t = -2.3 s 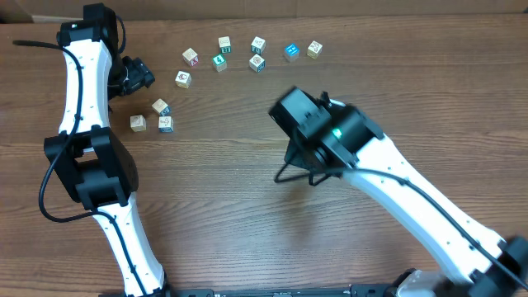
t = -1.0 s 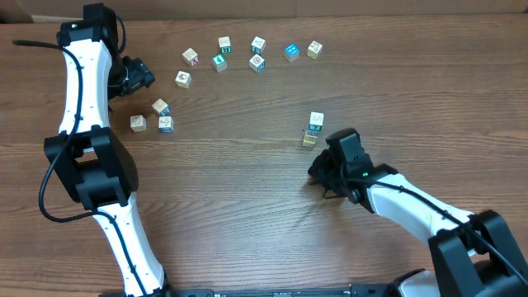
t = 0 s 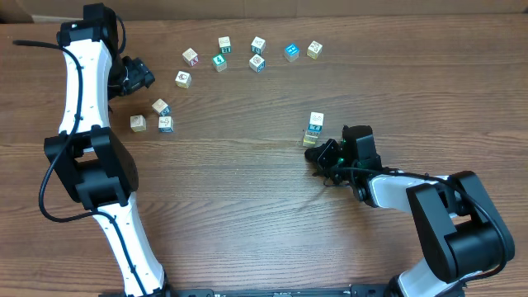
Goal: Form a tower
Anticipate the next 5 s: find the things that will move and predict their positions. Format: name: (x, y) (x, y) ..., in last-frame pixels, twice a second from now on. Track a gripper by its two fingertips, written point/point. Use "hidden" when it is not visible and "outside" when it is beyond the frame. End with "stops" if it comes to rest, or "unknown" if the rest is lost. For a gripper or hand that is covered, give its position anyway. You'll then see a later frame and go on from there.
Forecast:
robot's right gripper: (310, 155)/(310, 155) (312, 154)/(312, 154) (314, 151)/(314, 151) (314, 150)/(314, 150) (322, 157)/(322, 157) (325, 156)/(325, 156) (332, 145)/(342, 147) (351, 137)/(388, 142) stops

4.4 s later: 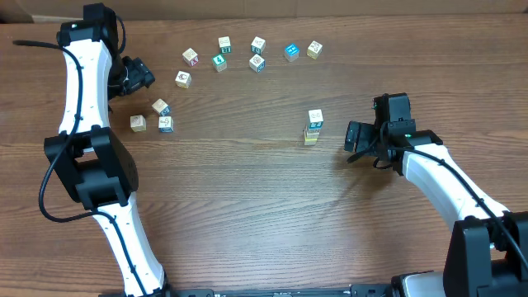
robot's right gripper: (351, 136)/(388, 142) (351, 136)/(389, 142) (351, 136)/(389, 142) (351, 136)/(389, 142) (351, 136)/(389, 142) (351, 136)/(389, 142) (351, 136)/(389, 142) (352, 161)/(390, 167) (357, 187)/(395, 192) (363, 201)/(401, 206) (363, 202)/(402, 207)

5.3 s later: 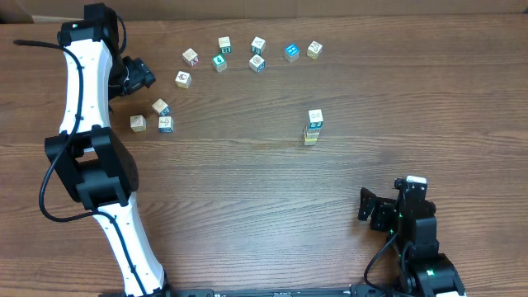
robot's right gripper: (365, 192)/(404, 196) (371, 159)/(411, 162) (372, 164)/(411, 167) (377, 163)/(418, 165) (379, 163)/(420, 164) (379, 163)/(420, 165) (379, 163)/(420, 165) (368, 169)/(413, 162) stops

